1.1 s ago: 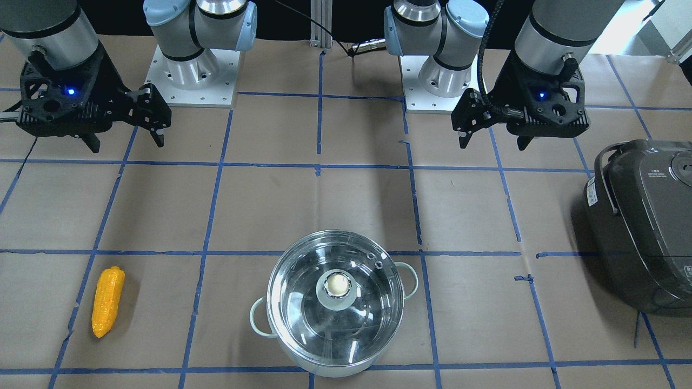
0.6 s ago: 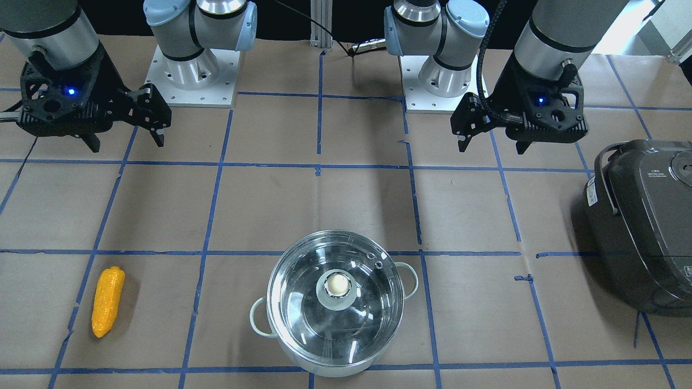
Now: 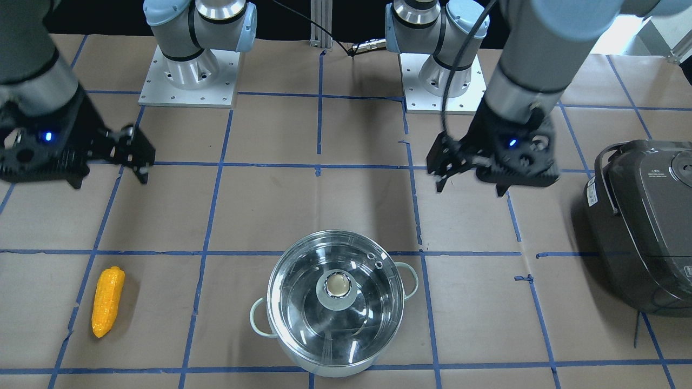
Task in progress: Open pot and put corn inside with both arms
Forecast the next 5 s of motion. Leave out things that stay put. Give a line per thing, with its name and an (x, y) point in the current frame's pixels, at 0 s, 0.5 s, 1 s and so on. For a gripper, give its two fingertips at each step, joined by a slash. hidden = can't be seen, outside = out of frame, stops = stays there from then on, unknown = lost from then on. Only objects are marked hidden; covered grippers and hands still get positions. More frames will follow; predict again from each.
yellow corn cob: (108, 300) (108, 300) (108, 300) (107, 301) (104, 301) (160, 300) (231, 299) (302, 298) (332, 301) (337, 304) (335, 306)
glass pot lid: (336, 295) (336, 295) (336, 295) (337, 294) (338, 292) (380, 294) (432, 297) (485, 300) (495, 309) (490, 314) (489, 315)
robot's left gripper: (491, 198)/(436, 195) (402, 278)/(347, 277) (372, 293)/(318, 293) (364, 297)/(314, 298) (354, 291)/(327, 292) (390, 276)/(361, 276) (506, 292)/(476, 290) (525, 298)/(499, 296) (516, 307)/(492, 306) (519, 311)/(485, 309) (545, 295)/(497, 293)
robot's right gripper: (144, 185)/(84, 190) (119, 287)/(70, 291) (113, 309)/(74, 312) (121, 302)/(83, 304) (120, 300)/(89, 302) (111, 300)/(92, 302) (165, 296)/(143, 298) (307, 291)/(285, 291) (348, 296)/(328, 296) (346, 297)/(326, 298) (357, 294)/(310, 297)

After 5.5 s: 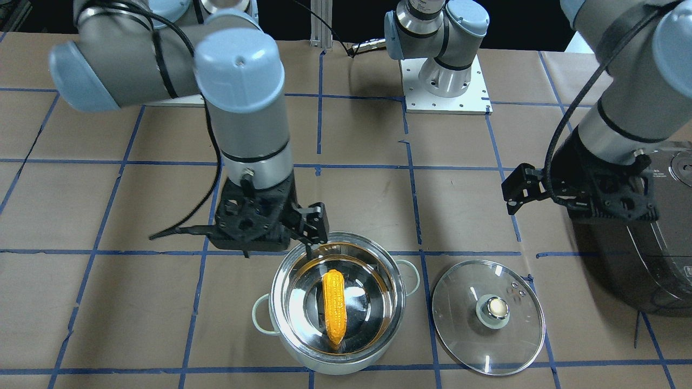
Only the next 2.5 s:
robot's left gripper: (566, 213)/(510, 211) (542, 155)/(483, 149) (514, 154)/(456, 146) (516, 155)/(459, 147) (526, 153)/(469, 149) (526, 153)/(470, 150)
robot's right gripper: (308, 254)/(253, 252) (221, 171)/(164, 165) (206, 141)/(152, 135) stops

